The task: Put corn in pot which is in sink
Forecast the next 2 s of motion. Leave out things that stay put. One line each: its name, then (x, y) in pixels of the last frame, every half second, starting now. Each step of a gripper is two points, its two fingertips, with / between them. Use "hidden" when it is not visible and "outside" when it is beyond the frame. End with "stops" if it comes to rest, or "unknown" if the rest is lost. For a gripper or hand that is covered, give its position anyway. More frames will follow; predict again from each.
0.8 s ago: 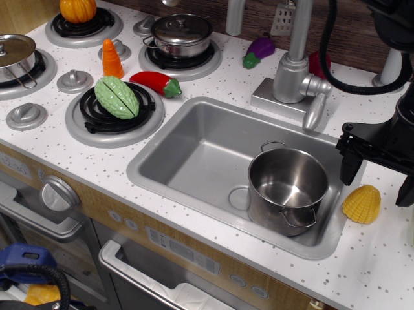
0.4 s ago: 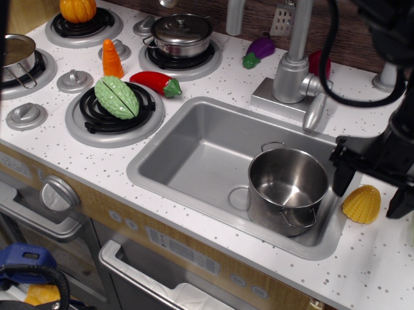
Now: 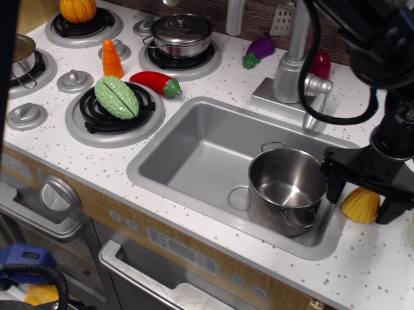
yellow toy corn: (362, 204) (354, 204) (317, 189) (280, 178) (270, 189)
black robot gripper: (332, 202)/(380, 223) (330, 203)/(371, 221) (298, 188)/(332, 207) (264, 172)/(296, 193) (258, 172)/(296, 194)

